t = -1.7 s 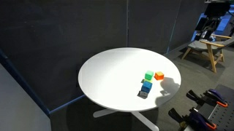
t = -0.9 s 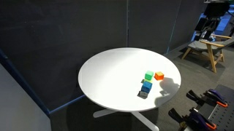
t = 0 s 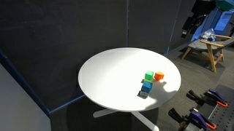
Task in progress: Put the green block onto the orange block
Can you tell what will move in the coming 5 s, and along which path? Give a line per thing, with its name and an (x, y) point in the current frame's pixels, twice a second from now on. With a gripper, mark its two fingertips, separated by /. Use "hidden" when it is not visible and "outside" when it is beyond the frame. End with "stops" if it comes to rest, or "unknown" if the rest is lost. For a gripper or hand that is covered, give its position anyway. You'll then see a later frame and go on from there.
gripper: (192, 34)/(184, 38) (181, 39)/(174, 43) (174, 48)/(168, 54) (167, 52)/(162, 57) (163, 55)/(158, 60) (163, 56)/(158, 61) (162, 57)/(157, 63) (160, 60)/(155, 66) (159, 62)/(153, 67) (158, 64)/(152, 69) (156, 66)/(150, 71)

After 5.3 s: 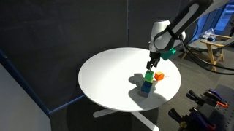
green block: (149, 75) (149, 75) (149, 76) (149, 76) (150, 76) (153, 74) (157, 72) (160, 71) (161, 69) stops
gripper: (155, 68)/(149, 73) (154, 69)/(149, 74) (153, 69)/(148, 75) (152, 72)/(149, 76) (152, 73)/(150, 76) (155, 70)/(152, 74) (160, 69)/(156, 72) (163, 68)/(158, 71) (165, 67)/(160, 70) stops

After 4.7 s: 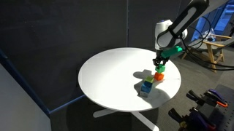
gripper: (164, 67)/(158, 69) (164, 67)/(159, 69) (164, 67)/(159, 69) (165, 68)/(160, 70) (167, 67)/(158, 70) (165, 67)/(156, 70) (160, 66)/(152, 71) (157, 65)/(150, 71) (155, 63)/(148, 68) (154, 60)/(146, 65) (156, 59)/(147, 64)

